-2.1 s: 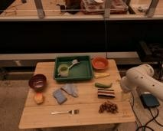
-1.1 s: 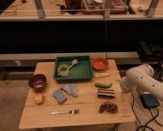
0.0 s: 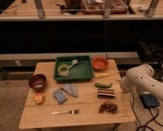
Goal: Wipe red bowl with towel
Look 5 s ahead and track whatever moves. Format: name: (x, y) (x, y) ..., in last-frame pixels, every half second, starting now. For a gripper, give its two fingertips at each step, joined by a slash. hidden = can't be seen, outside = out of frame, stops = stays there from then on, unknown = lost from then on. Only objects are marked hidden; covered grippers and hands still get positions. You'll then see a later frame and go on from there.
robot's right gripper: (121, 99)/(116, 81) (121, 98)/(116, 81) (115, 96)/(109, 78) (114, 97)/(109, 79) (103, 101)/(99, 84) (94, 106)/(93, 89) (91, 106)/(91, 89) (83, 103)/(85, 86) (81, 100)/(83, 85) (77, 98)/(80, 83) (74, 96)/(77, 81)

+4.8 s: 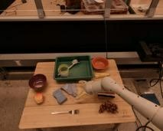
light blue towel: (70, 90) (70, 90) (69, 89) (68, 91) (68, 90) (68, 90) (68, 90) (69, 89) (73, 84) (83, 83) (92, 79)
robot's right gripper: (75, 97)/(78, 82) (72, 96)/(74, 81) (71, 96)/(72, 84) (72, 92)/(73, 88) (72, 91)/(73, 90) (72, 91)/(72, 90) (72, 91)/(73, 90) (73, 90)/(73, 89) (76, 86)/(76, 85) (86, 86)/(87, 85) (96, 85)/(96, 85)

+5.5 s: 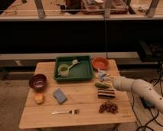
light blue towel: (102, 75) (104, 73) (105, 69) (106, 65) (106, 59) (103, 60) (101, 62) (101, 62) (101, 60) (100, 59) (97, 60)
robot's right gripper: (105, 79)/(105, 79) (107, 77)/(107, 76) (108, 76)/(108, 76) (108, 68)/(109, 68) (109, 60)/(110, 59) (105, 62)/(106, 62) (103, 66)/(103, 65) (103, 64)/(104, 63) (105, 61)/(105, 60) (103, 61)/(104, 60) (99, 63)/(99, 62)

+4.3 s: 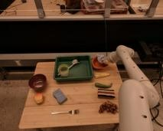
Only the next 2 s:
light blue towel: (102, 59) (99, 60) (96, 61) (98, 62) (100, 60)
robot's right gripper: (104, 61)/(104, 60) (101, 62)/(101, 61) (98, 63)/(98, 63) (101, 64)/(101, 63) (103, 63)/(104, 62)

